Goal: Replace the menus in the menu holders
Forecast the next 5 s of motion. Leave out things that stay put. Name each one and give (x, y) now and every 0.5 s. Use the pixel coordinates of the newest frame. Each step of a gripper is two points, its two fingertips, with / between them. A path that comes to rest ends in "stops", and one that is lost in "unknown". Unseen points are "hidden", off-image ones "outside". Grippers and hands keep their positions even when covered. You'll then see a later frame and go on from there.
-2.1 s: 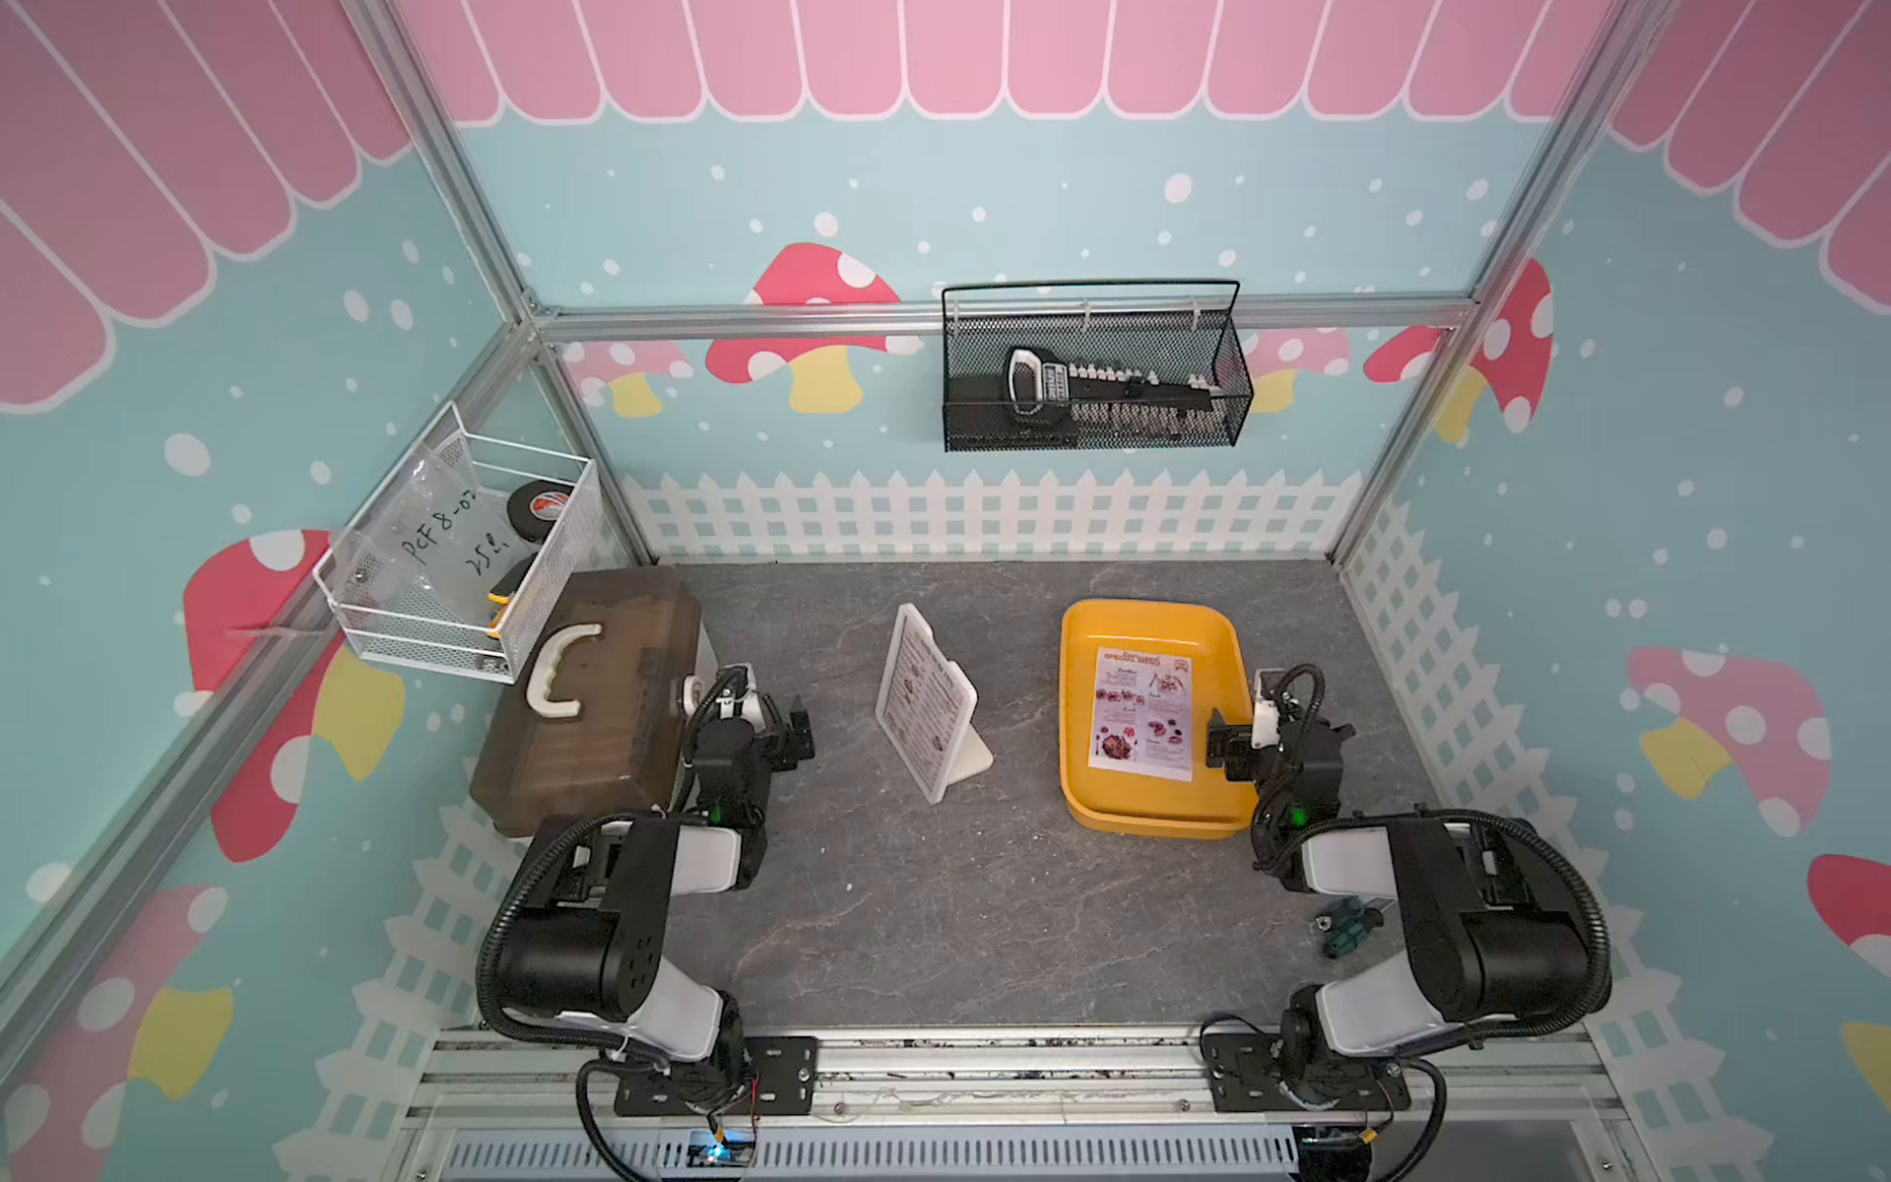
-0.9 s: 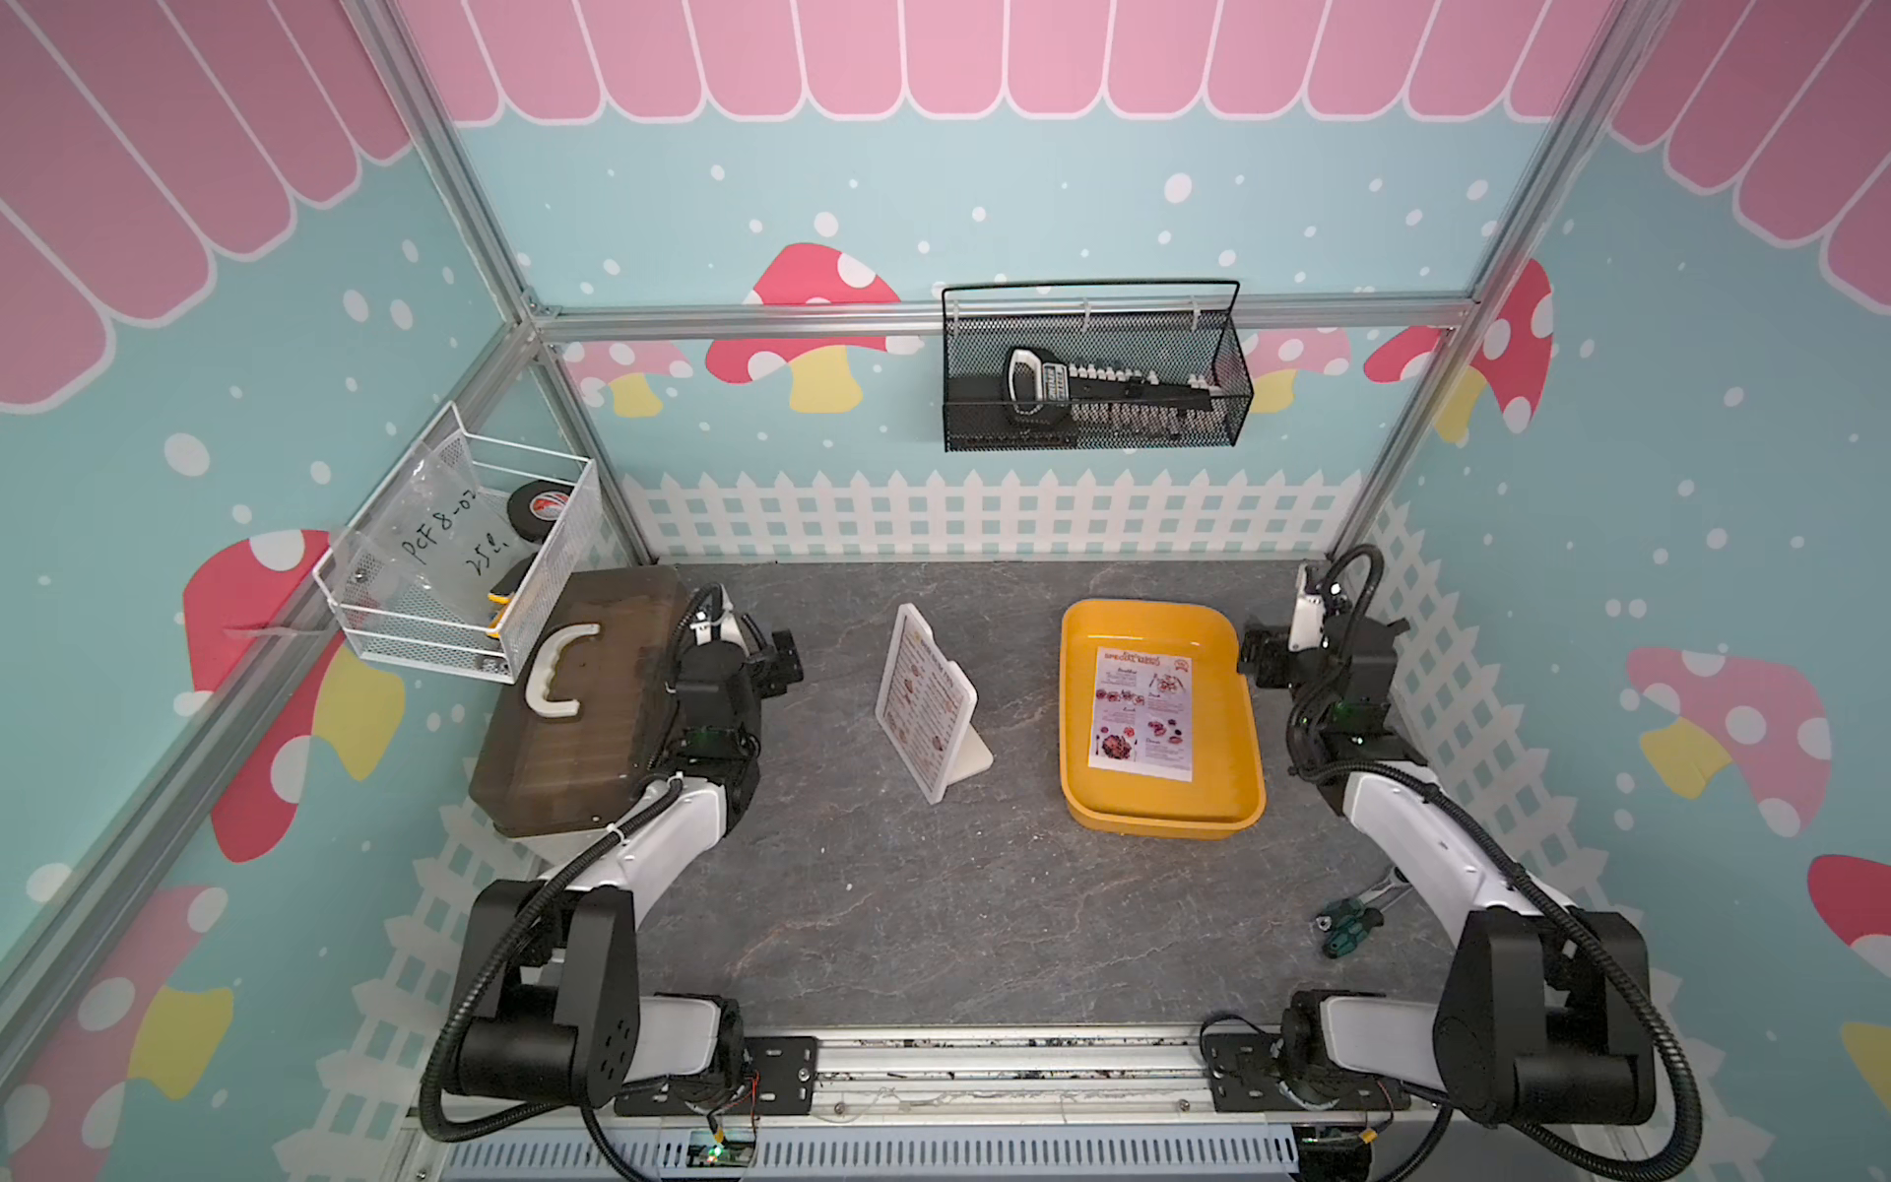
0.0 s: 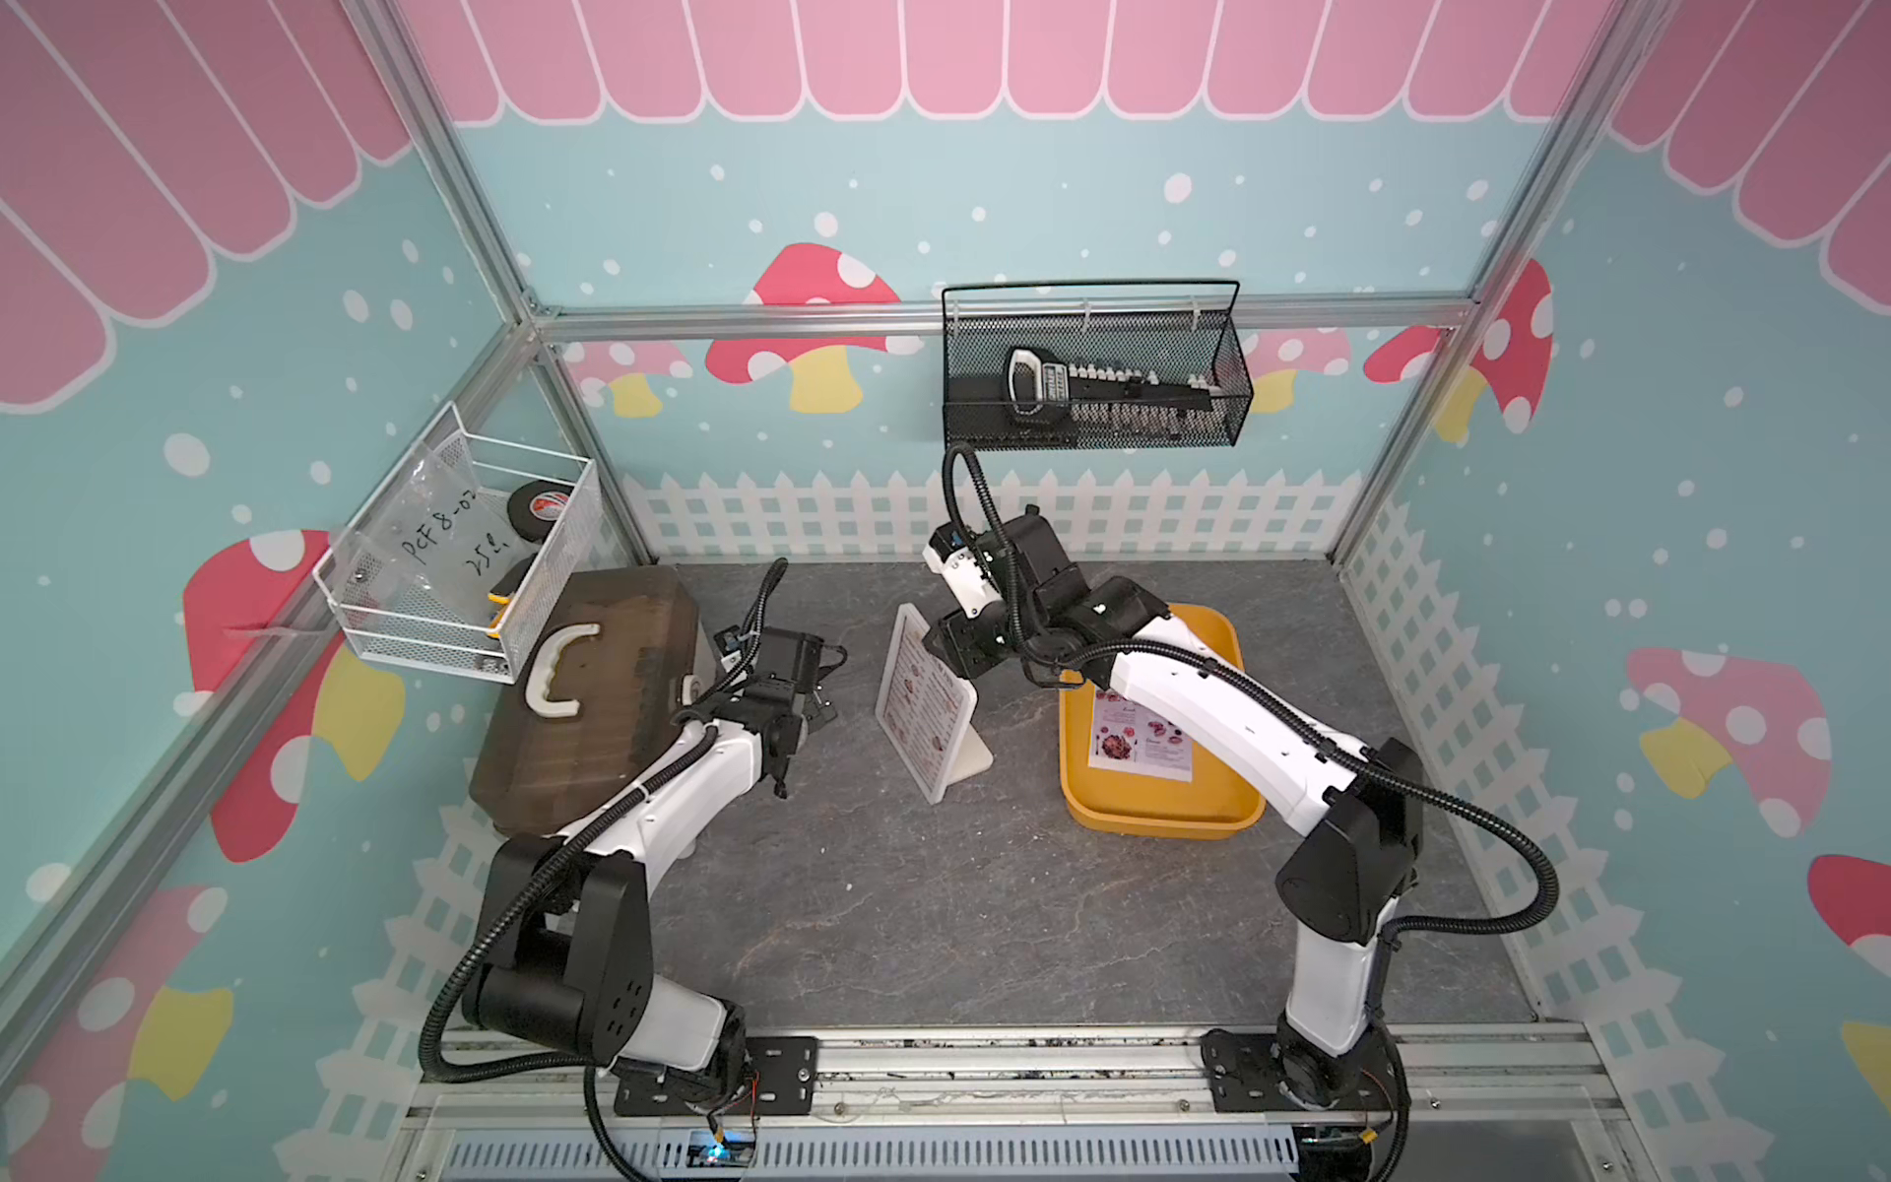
white dim sum menu sheet: (922, 703) (922, 703) (922, 703) (924, 702) (930, 698) (934, 681) (935, 692) (937, 704) (928, 673) (911, 619) (836, 741)
robot's left gripper: (738, 731)/(803, 697) (709, 716)/(773, 675) (707, 711)/(771, 670) (702, 704)/(767, 661) (700, 700)/(764, 657) (700, 699)/(764, 658) (700, 696)/(764, 655) (702, 696)/(767, 656) (699, 684)/(765, 645) (648, 652)/(719, 614) (605, 633)/(677, 588)
robot's right gripper: (928, 641)/(955, 626) (930, 648)/(945, 640) (932, 648)/(943, 642) (926, 650)/(934, 646) (928, 645)/(930, 644) (933, 624)/(934, 623) (936, 636)/(937, 636) (934, 637)/(935, 637) (951, 604)/(952, 604) (915, 588)/(916, 587) (828, 714)/(829, 713)

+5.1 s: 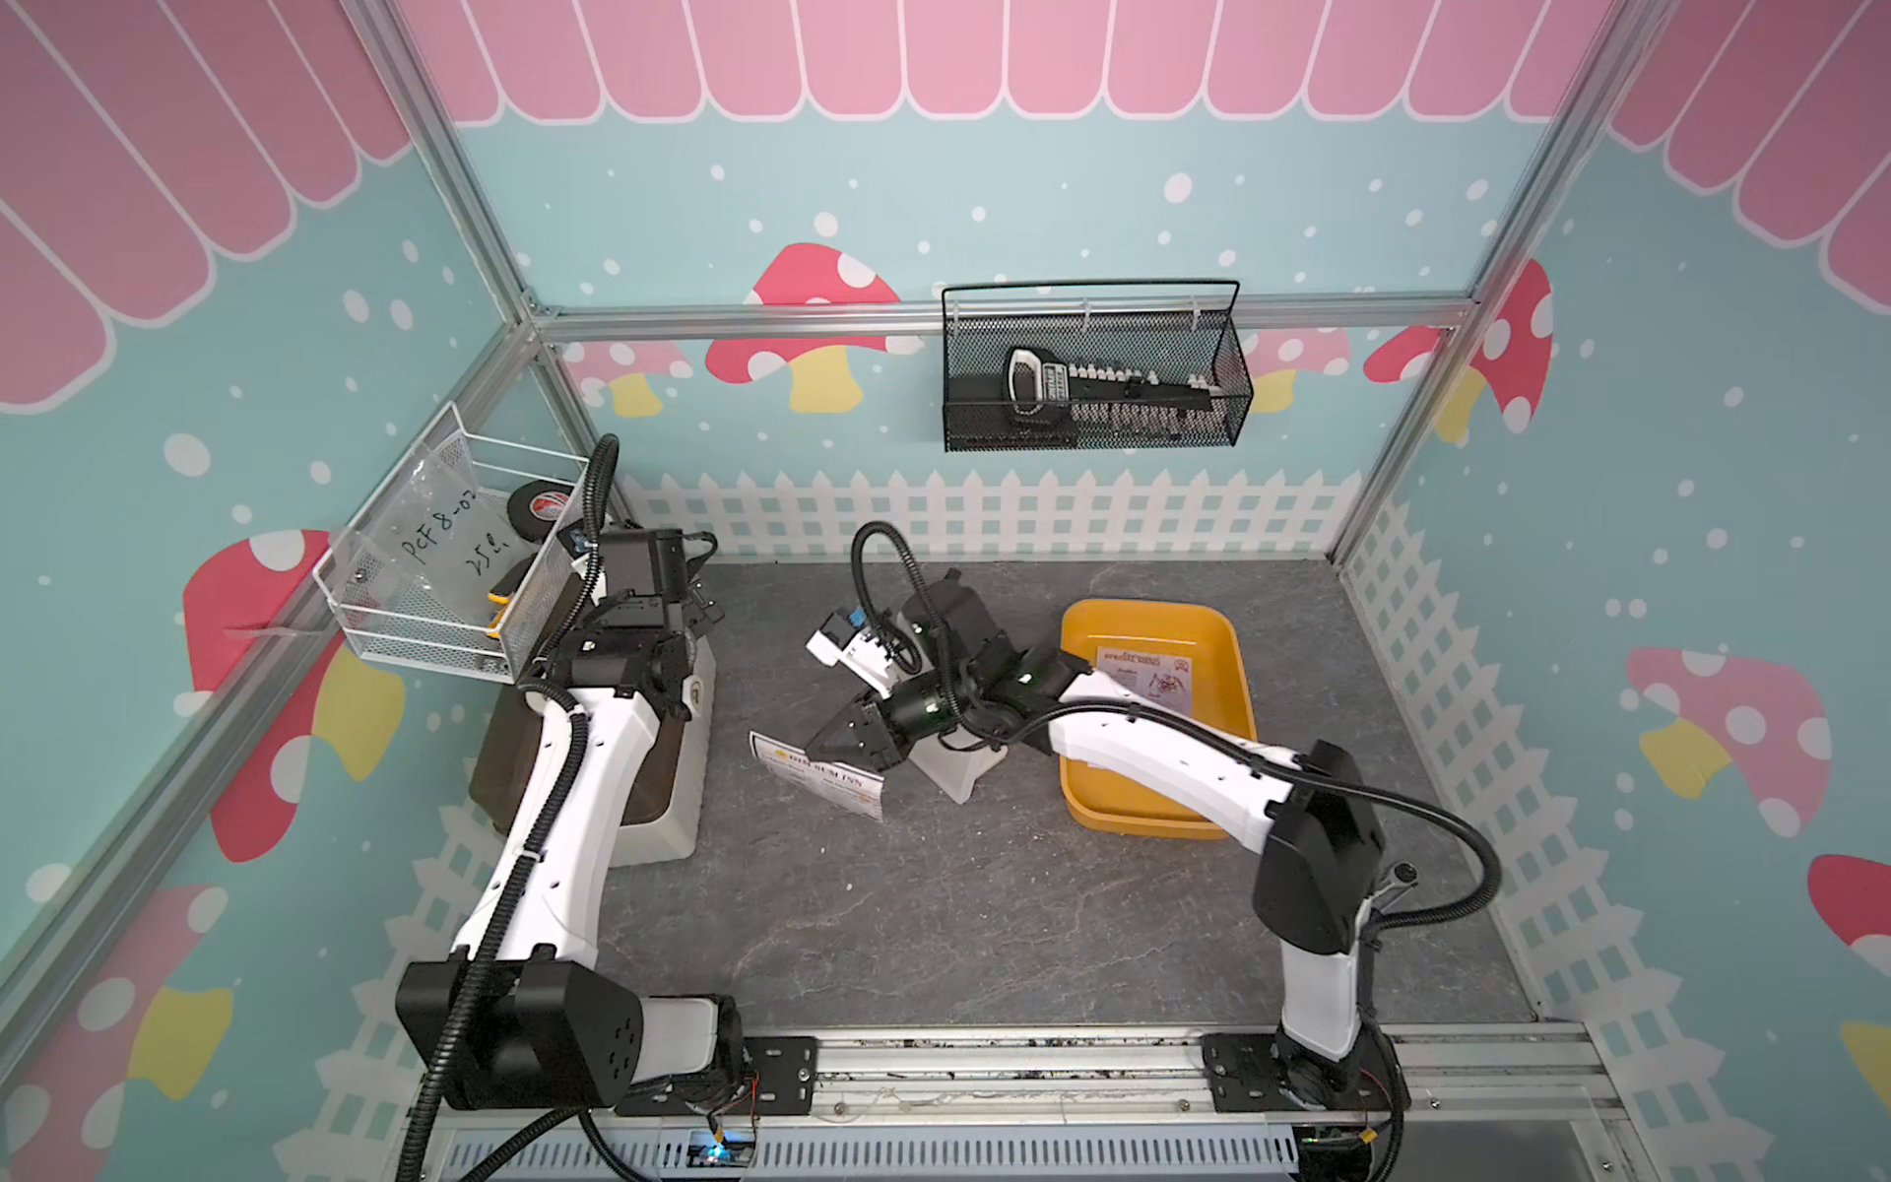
white dim sum menu sheet: (818, 774) (818, 801) (765, 851) (795, 851) (827, 839) stops
robot's left gripper: (606, 636)/(678, 592) (575, 652)/(647, 606) (576, 654)/(648, 607) (576, 654)/(648, 607) (589, 652)/(659, 609) (758, 707)/(827, 693) (956, 780)/(1025, 801) (1069, 725)/(1137, 735) (1046, 705)/(1108, 708) (1102, 721)/(1165, 729) (1056, 707)/(1117, 713)
robot's right gripper: (810, 750)/(811, 750) (798, 764)/(799, 763) (756, 798)/(756, 797) (808, 762)/(809, 761) (823, 744)/(840, 725) (1069, 642)/(1122, 627) (1154, 715)/(1221, 724) (1144, 705)/(1208, 720) (1142, 706)/(1204, 724) (1126, 694)/(1184, 713) (1096, 690)/(1150, 709)

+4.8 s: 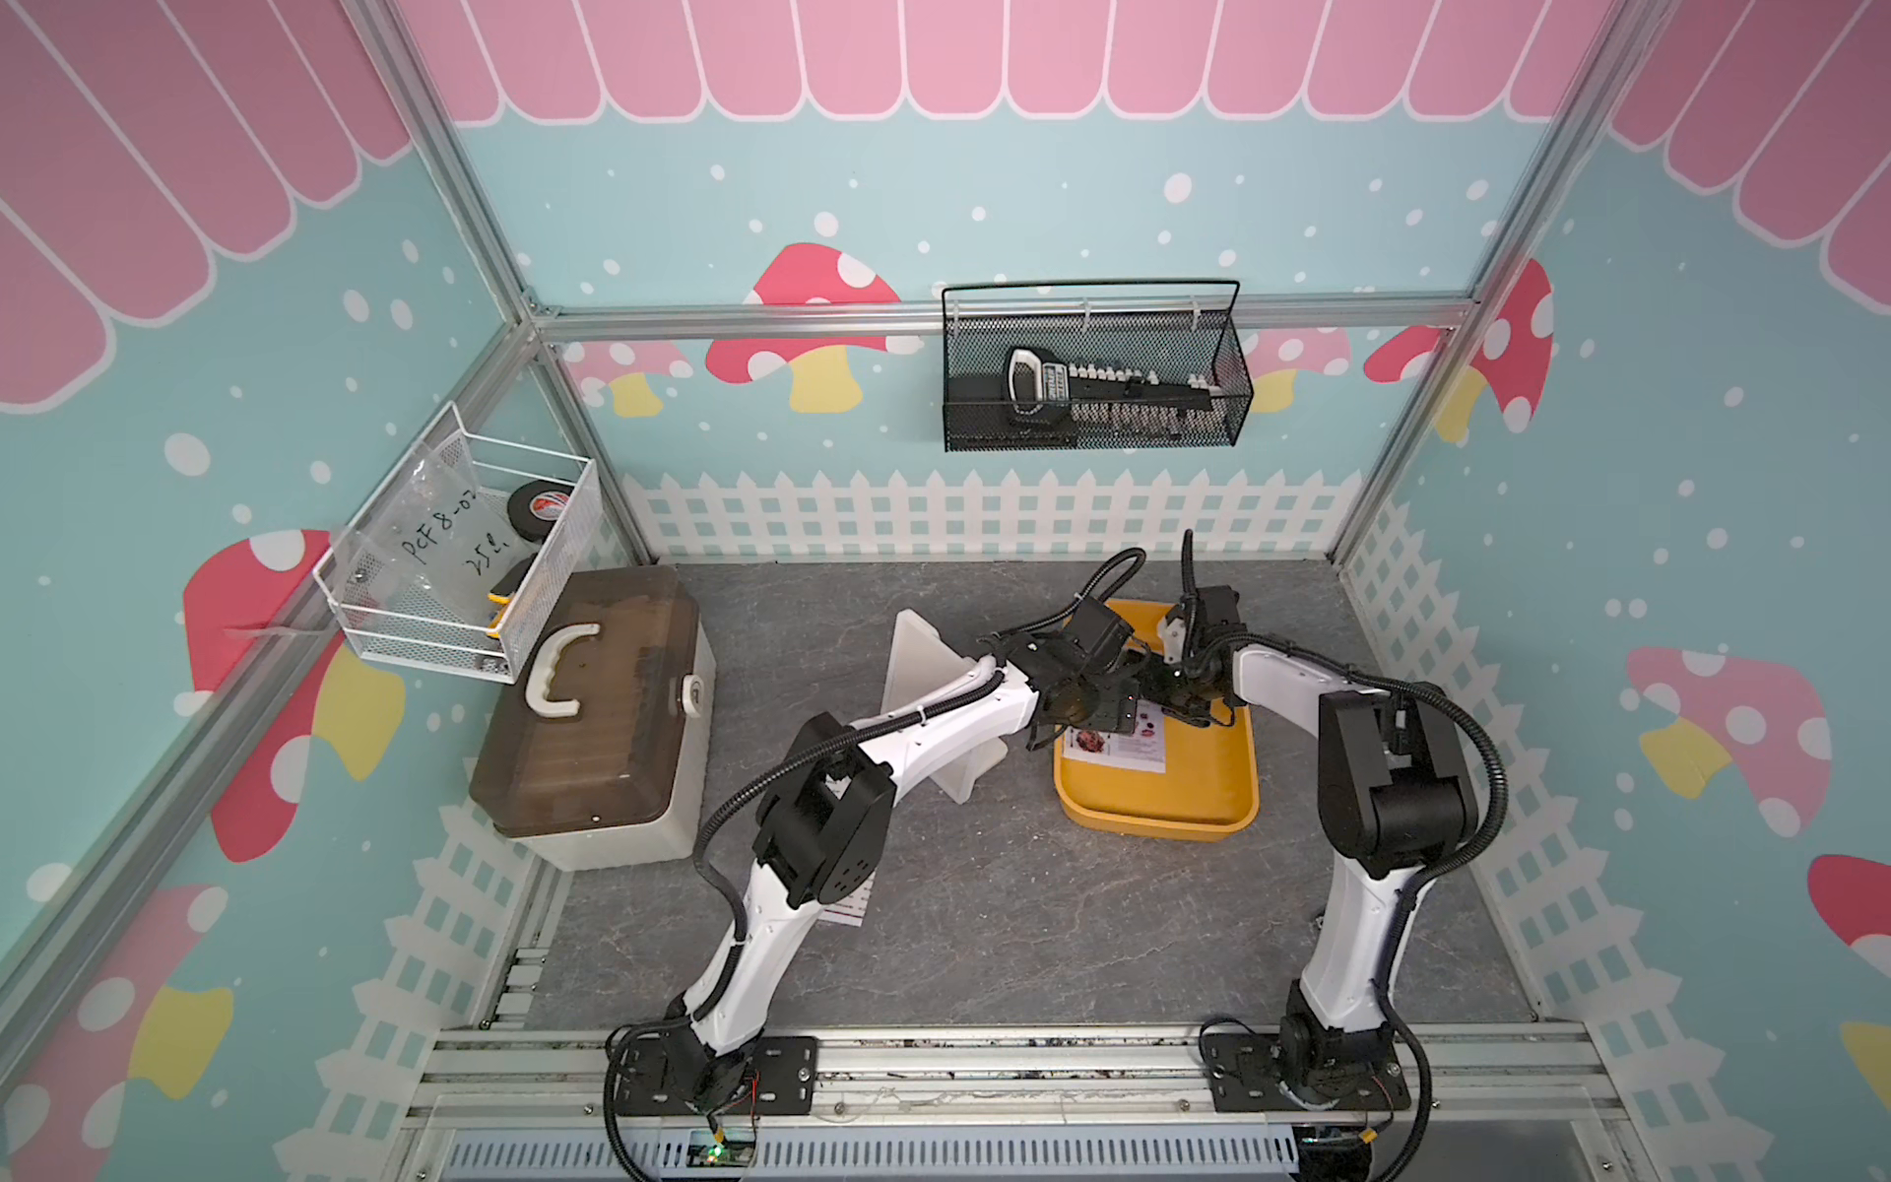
pink special menu sheet: (1117, 706) (1110, 701) (1102, 696) (1096, 693) stops
robot's left gripper: (1067, 708)/(1129, 714) (1043, 702)/(1104, 708) (1058, 685)/(1117, 688) (1060, 684)/(1108, 687) (1065, 684)/(1102, 686) (1064, 683)/(1094, 686) (1056, 682)/(1087, 685) (1051, 682)/(1093, 684) (1015, 640)/(1056, 639) (986, 603)/(1027, 599) (998, 623)/(1042, 620)
robot's right gripper: (1106, 690)/(1161, 710) (1095, 690)/(1150, 708) (1088, 679)/(1141, 694) (1074, 678)/(1121, 693) (1070, 676)/(1118, 691) (1064, 676)/(1110, 691) (1059, 676)/(1105, 693) (1065, 677)/(1109, 696) (1090, 676)/(1134, 699) (1100, 673)/(1143, 696) (1075, 674)/(1115, 697)

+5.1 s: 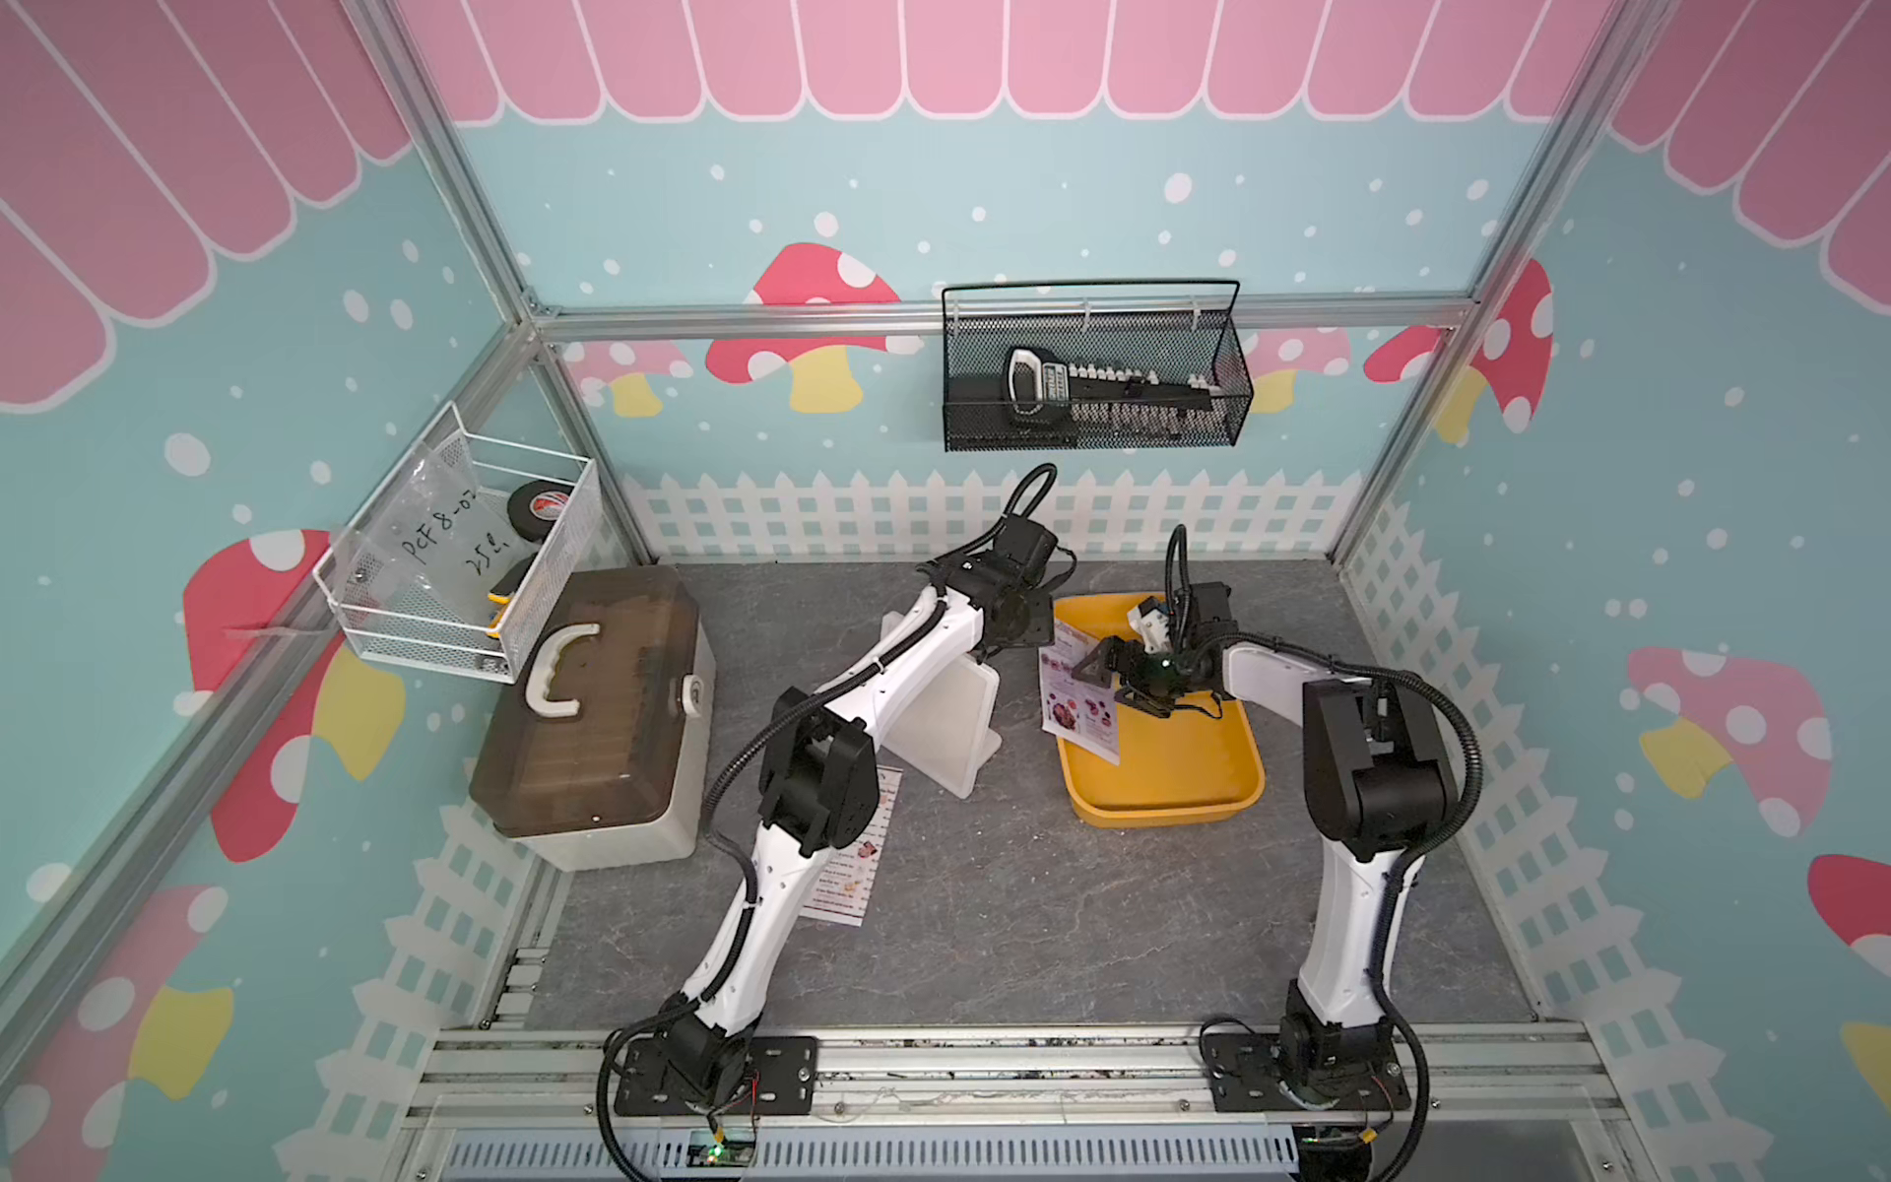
pink special menu sheet: (1081, 689) (1075, 689) (1075, 689) (1070, 689) (1069, 691) (1066, 689) (1063, 680) (1066, 641) (1075, 569) stops
robot's left gripper: (1001, 631)/(1043, 629) (1017, 642)/(1048, 639) (1024, 646)/(1046, 643) (1019, 659)/(1045, 656) (1038, 655)/(1051, 653) (1040, 652)/(1040, 652) (1047, 639)/(1047, 639) (1074, 586)/(1074, 586) (1075, 514)/(1075, 514) (1075, 536)/(1075, 536) (1067, 529)/(1067, 529)
robot's right gripper: (1074, 674)/(1114, 697) (1066, 674)/(1104, 700) (1062, 664)/(1097, 691) (1067, 674)/(1108, 698) (1056, 677)/(1095, 699) (1056, 677)/(1096, 699) (1079, 659)/(1121, 682) (1107, 622)/(1153, 638) (1132, 636)/(1154, 642) (1128, 609)/(1135, 600) (1113, 587)/(1110, 578)

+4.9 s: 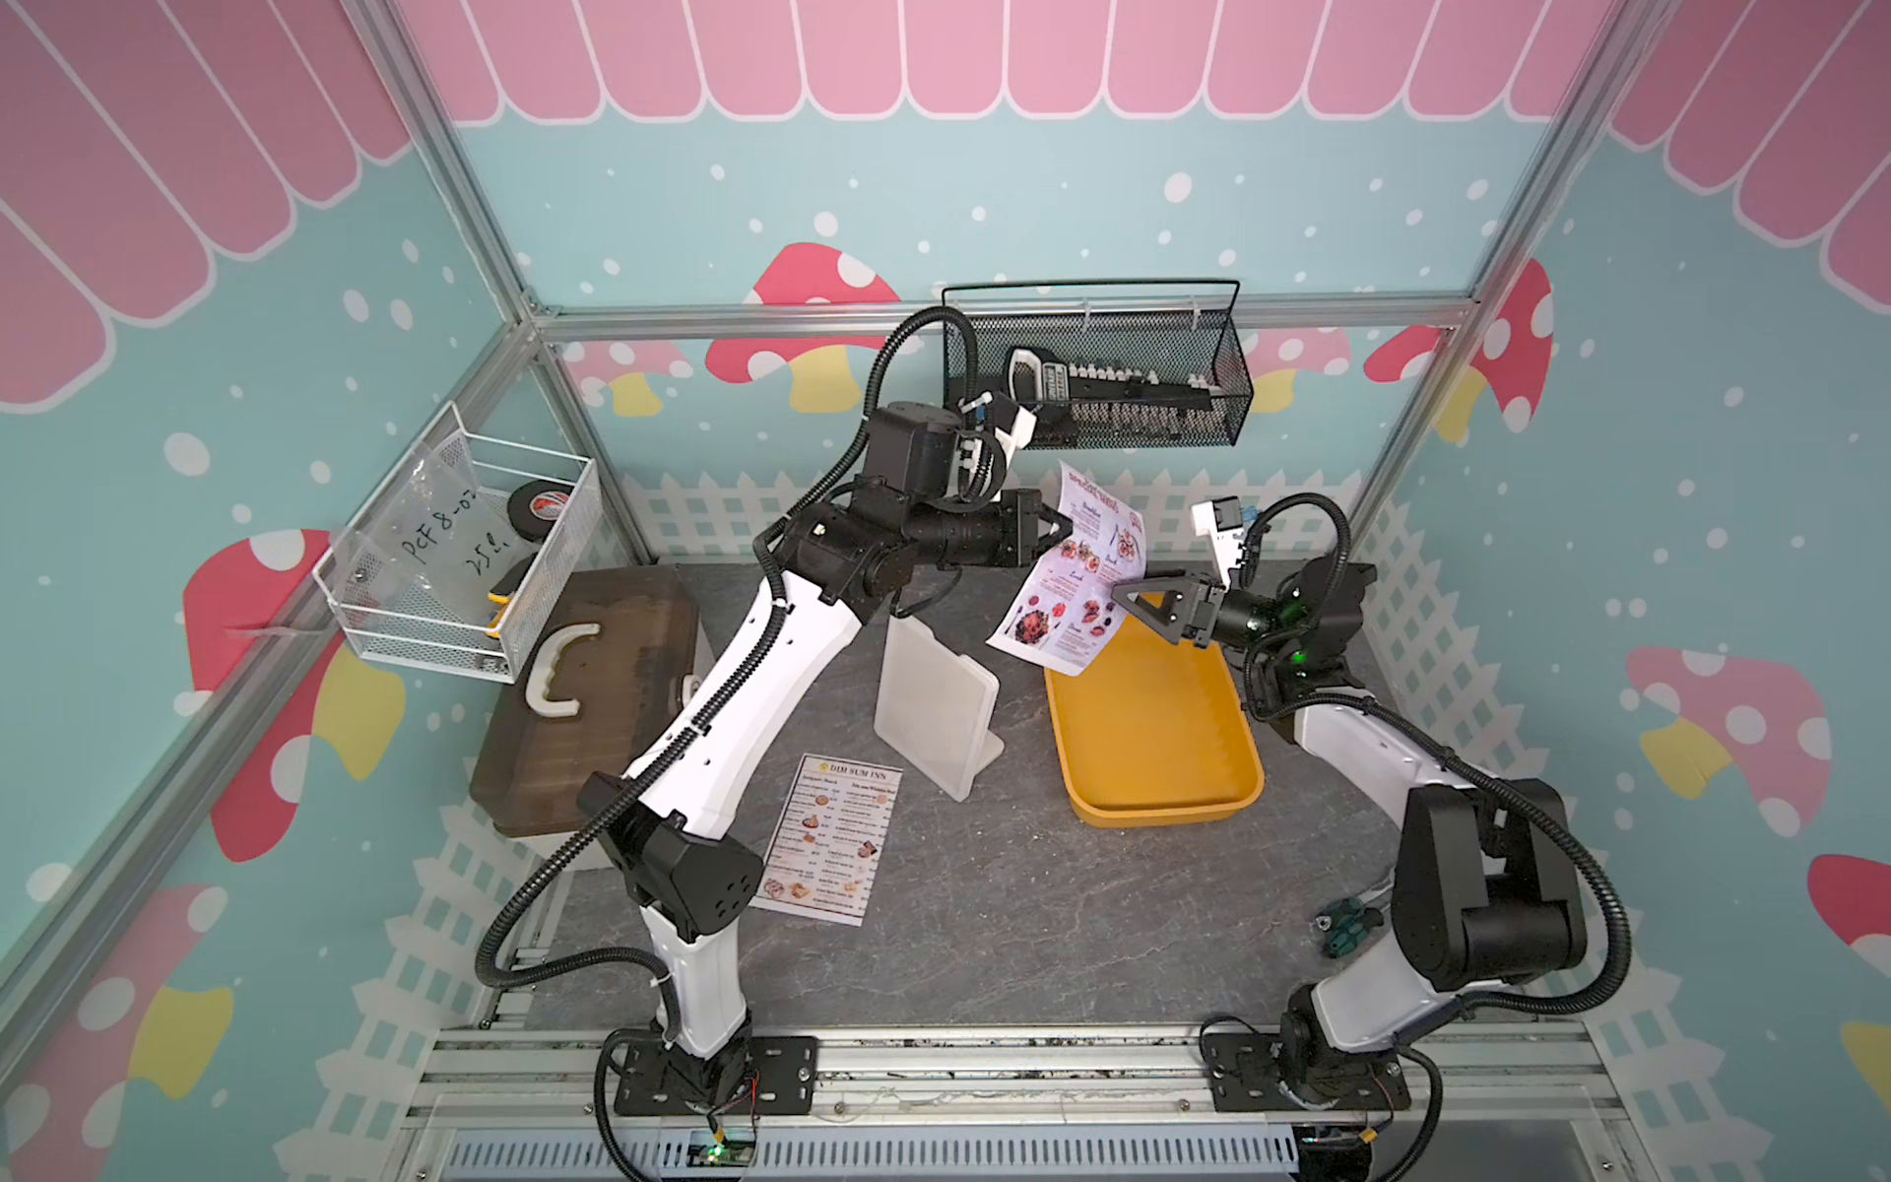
pink special menu sheet: (1073, 570) (1073, 576) (1069, 567) (1067, 564) (1068, 561) (1074, 566) (1089, 595) (1121, 599) (1132, 599) (1094, 581) (1047, 560)
robot's left gripper: (1070, 529)/(1070, 529) (1042, 538)/(1042, 538) (1036, 535)/(1036, 535) (1033, 527)/(1033, 527) (1033, 527)/(1033, 527) (1029, 527)/(1035, 528) (936, 542)/(984, 539) (914, 739)/(994, 746) (938, 743)/(1011, 739) (890, 742)/(961, 731) (876, 763)/(949, 754)
robot's right gripper: (1116, 589)/(1114, 580) (1117, 573)/(1110, 567) (1114, 574)/(1111, 572) (1105, 580)/(1106, 581) (1103, 581)/(1104, 582) (1106, 571)/(1106, 571) (1119, 563)/(1119, 563) (1133, 585)/(1134, 585) (1137, 586)/(1138, 586) (1130, 573)/(1132, 573) (1063, 562)/(1064, 562)

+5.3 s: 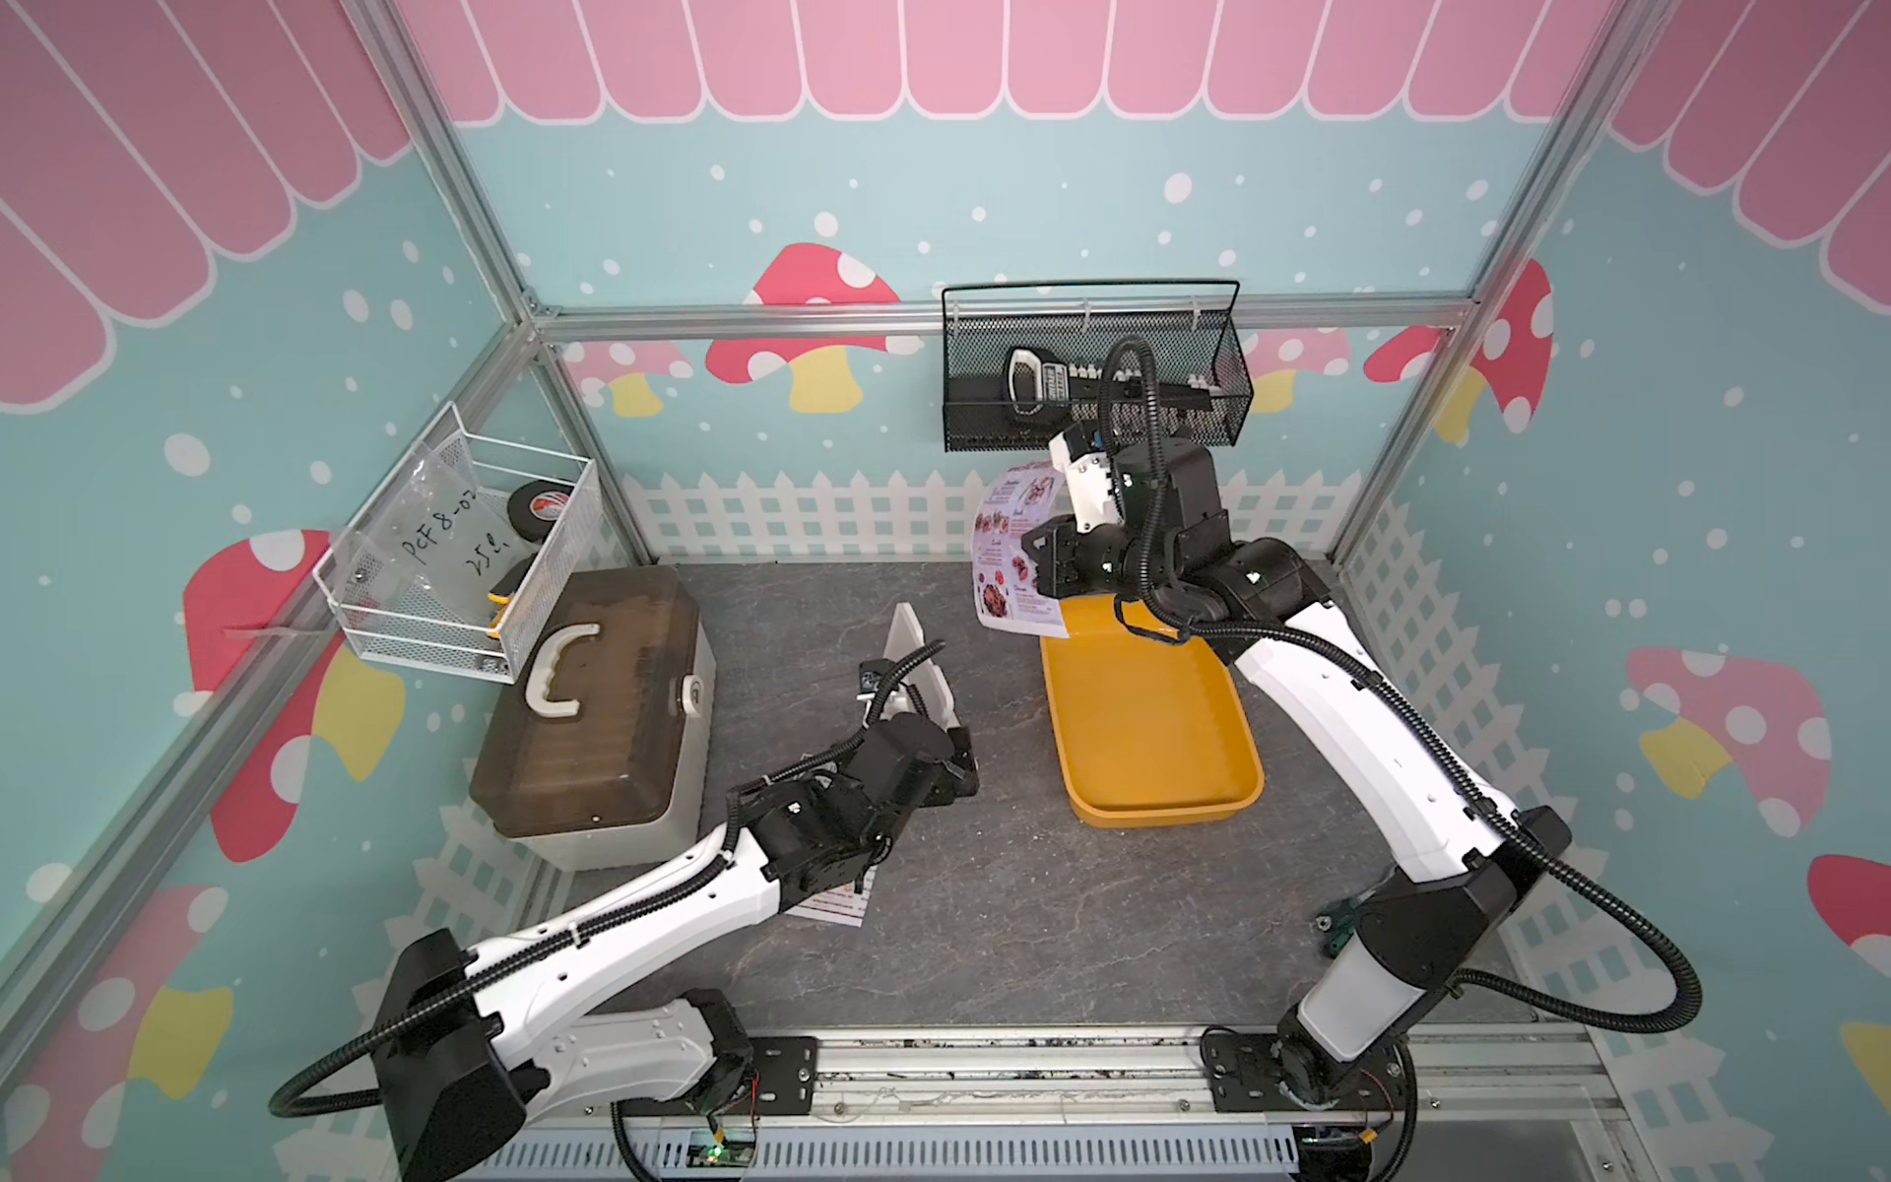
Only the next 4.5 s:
pink special menu sheet: (1022, 550) (975, 564) (962, 569) (961, 566) (960, 579) (960, 583) (960, 582) (954, 586) (948, 590) (940, 593)
robot's left gripper: (889, 740)/(966, 733) (761, 703)/(829, 668) (754, 700)/(818, 663) (751, 697)/(815, 660) (751, 692)/(815, 655) (751, 692)/(815, 655) (750, 692)/(814, 655) (750, 690)/(814, 654) (752, 682)/(815, 644) (755, 672)/(817, 634)
robot's right gripper: (1025, 540)/(1026, 540) (975, 545)/(976, 545) (968, 535)/(969, 535) (974, 546)/(975, 547) (976, 553)/(977, 554) (975, 550)/(976, 550) (976, 556)/(978, 557) (974, 560)/(975, 560) (958, 571)/(960, 571) (944, 581)/(945, 581)

